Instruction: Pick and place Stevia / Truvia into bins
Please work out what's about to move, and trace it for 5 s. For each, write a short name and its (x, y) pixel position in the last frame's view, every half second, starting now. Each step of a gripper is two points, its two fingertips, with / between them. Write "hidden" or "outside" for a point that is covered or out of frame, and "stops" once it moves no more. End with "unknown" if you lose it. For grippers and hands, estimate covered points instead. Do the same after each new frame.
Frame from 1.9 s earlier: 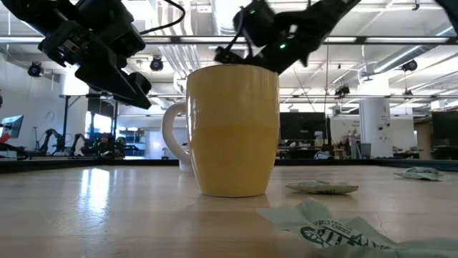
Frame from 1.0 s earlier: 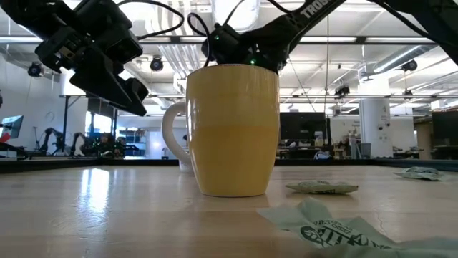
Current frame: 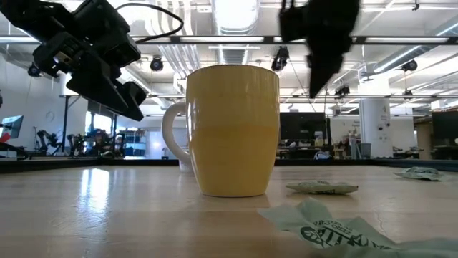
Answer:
green sweetener packet: (421, 172) (421, 172) (421, 172) (421, 172) (412, 171) (402, 170) (380, 153) (307, 70) (250, 64) hidden hidden
robot's left gripper: (139, 118)/(126, 111) (139, 120)/(126, 112) (141, 119)/(127, 112) (140, 120)/(127, 112) (149, 108)/(137, 99) (143, 79)/(124, 66) (145, 49)/(121, 36) (170, 51)/(166, 55) (165, 70)/(164, 74) (164, 88)/(164, 83) (168, 98)/(168, 93)
robot's right gripper: (313, 94)/(313, 98) (410, 140)/(409, 139) (412, 155)/(413, 153) (424, 167)/(427, 164) (425, 176)/(427, 174) (425, 176)/(426, 175) (390, 163)/(390, 163) (312, 71)/(312, 71) (251, 74)/(251, 74) (235, 123)/(235, 123) (237, 126)/(236, 126)

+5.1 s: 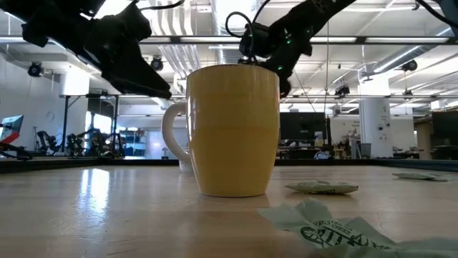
green sweetener packet: (322, 188) (322, 188) (322, 188) (322, 188) (322, 188) (322, 188) (322, 188) (322, 188) (321, 187) (320, 186) (316, 179)
robot's left gripper: (169, 96)/(168, 91) (155, 81)/(143, 71) (136, 51)/(100, 9) (239, 74)/(220, 45) outside (312, 38)/(306, 16) outside outside (91, 44)/(72, 33) (72, 43)/(49, 32) (81, 43)/(62, 34)
robot's right gripper: (247, 125)/(246, 126) (320, 113)/(314, 118) (336, 119)/(332, 123) (344, 124)/(340, 127) (360, 144)/(355, 146) (358, 146)/(354, 148) (364, 111)/(355, 116) (393, 108)/(380, 110) (359, 152)/(333, 153) (347, 191)/(321, 184) (333, 189)/(331, 189)

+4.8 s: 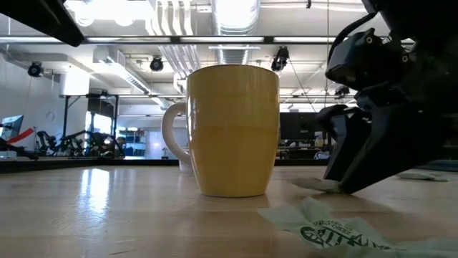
yellow mug: (229, 130) (229, 130) (229, 130) (229, 130) (229, 130) (229, 130) (231, 130) (242, 131) (248, 133) stops
green sweetener packet: (319, 185) (306, 155) (280, 79) hidden hidden hidden hidden hidden hidden hidden hidden
crumpled green sweetener packet: (328, 229) (328, 229) (328, 229) (328, 229) (328, 229) (328, 229) (328, 229) (328, 229) (328, 229) (331, 228) (325, 213)
robot's left gripper: (78, 40)/(57, 29) (80, 47)/(61, 37) (86, 53)/(71, 46) (92, 39)/(77, 26) (107, 40)/(87, 21) (148, 24)/outside (228, 120)/(210, 118) (269, 140)/(260, 145) (296, 169)/(285, 173) (298, 214)/(284, 240) (296, 229)/(289, 247)
robot's right gripper: (340, 191)/(327, 187) (328, 165)/(328, 165) (281, 77)/(281, 77) (238, 97)/(238, 97) (228, 131)/(228, 131) (238, 120)/(237, 122) (266, 61)/(262, 66) (307, 32)/(301, 38) (324, 33)/(317, 39) stops

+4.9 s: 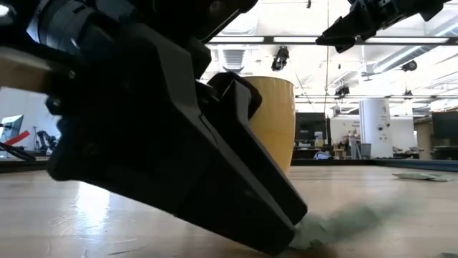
crumpled green sweetener packet: (343, 224) (251, 171) (158, 118) (169, 127) (195, 136) (197, 151) (198, 159) stops
robot's left gripper: (301, 223)/(292, 247) (281, 221)/(281, 221) (139, 128)/(139, 128) (169, 108)/(169, 108) (188, 131)/(188, 131) (192, 132)/(189, 137) (187, 113)/(185, 121) (181, 85)/(180, 90) (179, 91)/(178, 96) (183, 88)/(182, 93) (183, 88)/(182, 93)
robot's right gripper: (322, 36)/(316, 42) (323, 37)/(317, 42) (327, 44)/(321, 49) (332, 64)/(326, 69) (335, 76)/(329, 81) (357, 111)/(350, 117) (365, 143)/(359, 148) (391, 146)/(378, 152) (395, 148)/(384, 149) (392, 74)/(381, 80) (405, 38)/(395, 46)

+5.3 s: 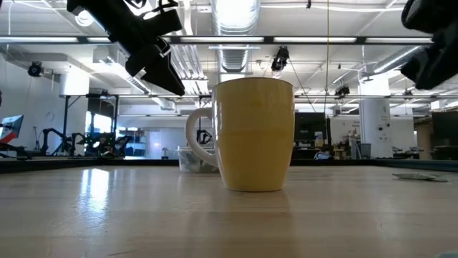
flat green sweetener packet: (420, 177) (420, 177) (422, 175) (425, 173) (384, 139) (315, 84) hidden hidden hidden hidden hidden
robot's right gripper: (431, 79)/(420, 87) (442, 141)/(438, 144) (425, 166)/(424, 167) (429, 177)/(426, 174) (417, 168)/(416, 168) (317, 84)/(317, 84) (263, 86)/(263, 86) (231, 122)/(231, 122) (245, 140)/(245, 140) (230, 123)/(230, 123) (243, 147)/(243, 147)

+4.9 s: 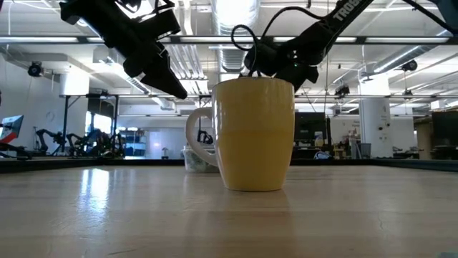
robot's left gripper: (184, 93)/(185, 96) (185, 92)/(185, 95) (185, 93)/(185, 96) (185, 92)/(186, 95) (185, 92)/(186, 95) (185, 93)/(185, 95) (194, 74)/(186, 71) (195, 67)/(189, 64) (190, 77)/(183, 76) (181, 82)/(171, 80) (182, 78)/(171, 76)
robot's right gripper: (237, 143)/(237, 143) (242, 141)/(242, 141) (221, 135)/(221, 135) (238, 153)/(238, 153) (232, 140)/(231, 141) (256, 105)/(254, 108) (333, 70)/(329, 76) (377, 63)/(368, 73) outside outside outside

